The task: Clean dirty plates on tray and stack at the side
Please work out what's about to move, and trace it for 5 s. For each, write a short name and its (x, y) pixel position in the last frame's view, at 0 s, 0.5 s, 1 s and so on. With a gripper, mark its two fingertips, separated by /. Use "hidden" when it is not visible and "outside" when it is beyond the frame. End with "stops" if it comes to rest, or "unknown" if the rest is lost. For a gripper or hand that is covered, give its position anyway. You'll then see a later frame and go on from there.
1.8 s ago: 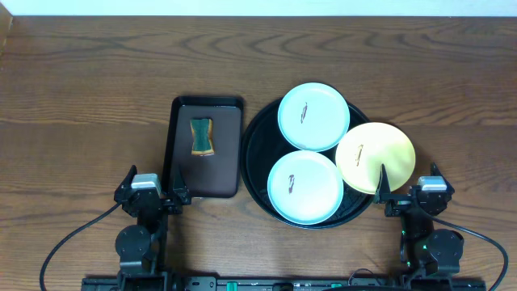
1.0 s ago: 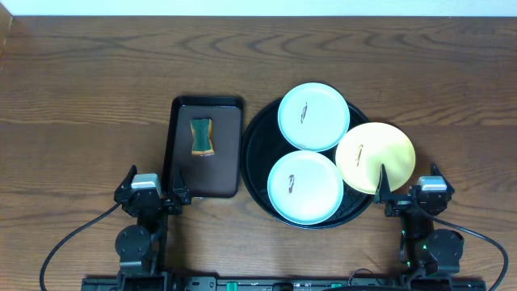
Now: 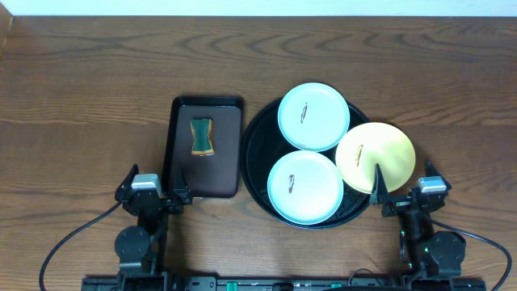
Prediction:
robot's left gripper: (138, 164)/(179, 163) (138, 146)/(182, 150) (152, 129)/(192, 124) (163, 136)/(200, 127) (166, 136)/(200, 128) (167, 132)/(200, 124) (180, 126)/(206, 122) (189, 136)/(212, 134) (190, 137)/(211, 135) stops
robot's right gripper: (376, 166)/(421, 161) (393, 155)/(444, 151) (362, 151)/(380, 152) (338, 183)/(353, 185) (339, 193)/(347, 195) (340, 193)/(341, 193) stops

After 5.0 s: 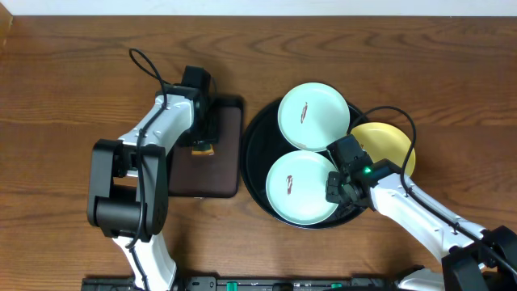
green and yellow sponge: (202, 137) (201, 137) (201, 137) (200, 136) (192, 116) (180, 87) hidden hidden hidden hidden hidden
robot's left gripper: (192, 140)/(210, 138) (191, 139)/(209, 136) (192, 136)/(209, 133) (199, 136)/(202, 136) (192, 110)/(193, 110) (184, 94)/(186, 94) (176, 85)/(178, 85) (190, 96)/(192, 96) (188, 102)/(189, 102) (185, 103)/(187, 103) (192, 110)/(194, 110)

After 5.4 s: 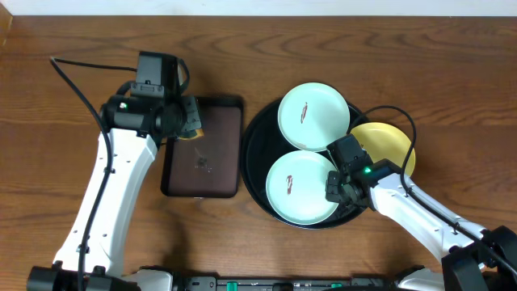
green and yellow sponge: (190, 124) (200, 134) (229, 154) (275, 173) (283, 181) (284, 181) (284, 183) (289, 187) (295, 186) (255, 154) (219, 146)
robot's left gripper: (186, 115)/(188, 114) (193, 126)/(195, 126) (232, 145)/(233, 145) (281, 168)/(282, 168) (285, 172)/(286, 172) (283, 174)/(284, 175) (284, 177)/(286, 177) (292, 182)/(293, 182) (310, 183)/(311, 183) (242, 144)/(243, 144) (219, 138)/(221, 138)

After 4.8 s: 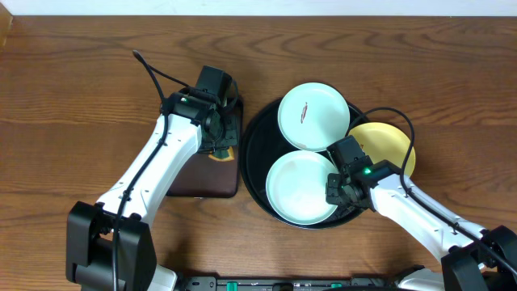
green and yellow sponge: (221, 146) (215, 145) (213, 145) (210, 145) (205, 140) stops
mint green plate: (303, 188) (301, 184) (316, 157) (320, 138) (317, 132) (304, 139) (330, 136) (386, 127) (441, 117) (439, 119) (437, 121)
robot's left gripper: (222, 139)/(223, 138) (214, 137)/(216, 137) (212, 138)/(213, 138) (209, 137)/(211, 137) (204, 131)/(206, 131) (199, 131)/(200, 130) stops
robot's right gripper: (339, 193)/(341, 194) (339, 185)/(339, 185) (353, 150)/(353, 150) (349, 132)/(349, 132) (339, 131)/(339, 131) (319, 136)/(319, 136) (333, 134)/(333, 134) (471, 109)/(471, 109) (482, 125)/(482, 125) (466, 124)/(479, 130) (383, 81)/(398, 81)

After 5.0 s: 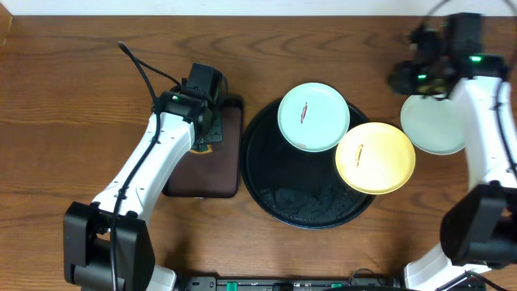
green and yellow sponge: (203, 140) (203, 140) (203, 140) (205, 141) (207, 142) (226, 135) (257, 126) (266, 133) (274, 137) (278, 142) (279, 146)
mint green plate: (313, 116) (313, 116) (307, 120) (303, 131) (298, 141) (296, 147) stops
robot's left gripper: (198, 131)/(200, 131) (198, 132)/(200, 132) (198, 132)/(200, 132) (198, 132)/(200, 132) (203, 132)/(205, 132) (214, 109)/(215, 108) (267, 123)/(268, 123) (263, 122)/(265, 122) (274, 126)/(275, 126) (276, 135)/(277, 135) (277, 140)/(278, 140)
robot's right gripper: (383, 81)/(398, 81) (339, 109)/(350, 107) (340, 112)/(340, 112) (325, 130)/(327, 129) (324, 137)/(332, 135) (321, 137)/(335, 135) (326, 136)/(330, 135) stops

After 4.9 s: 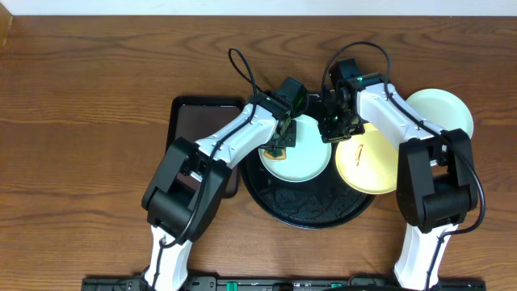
green and yellow sponge: (279, 145) (280, 147) (290, 150) (275, 130) (226, 132) (200, 135) (195, 139) stops
mint green plate: (295, 147) (295, 147) (295, 147) (295, 147) (295, 147) (312, 125) (316, 96) (315, 98) (315, 105) (320, 102) (445, 97)
robot's left gripper: (276, 140)/(277, 140) (279, 141)/(280, 141) (296, 145)/(297, 145) (276, 112)/(277, 112) (219, 122)/(220, 122) (195, 128)/(196, 128) (191, 134)/(193, 134) stops
robot's right gripper: (328, 139)/(328, 139) (328, 139)/(328, 139) (328, 139)/(328, 139) (328, 139)/(328, 139) (325, 137)/(325, 137) (342, 112)/(342, 112) (361, 79)/(361, 79) (342, 86)/(342, 86) (330, 102)/(330, 102) (347, 96)/(347, 96) (494, 104)/(494, 104)

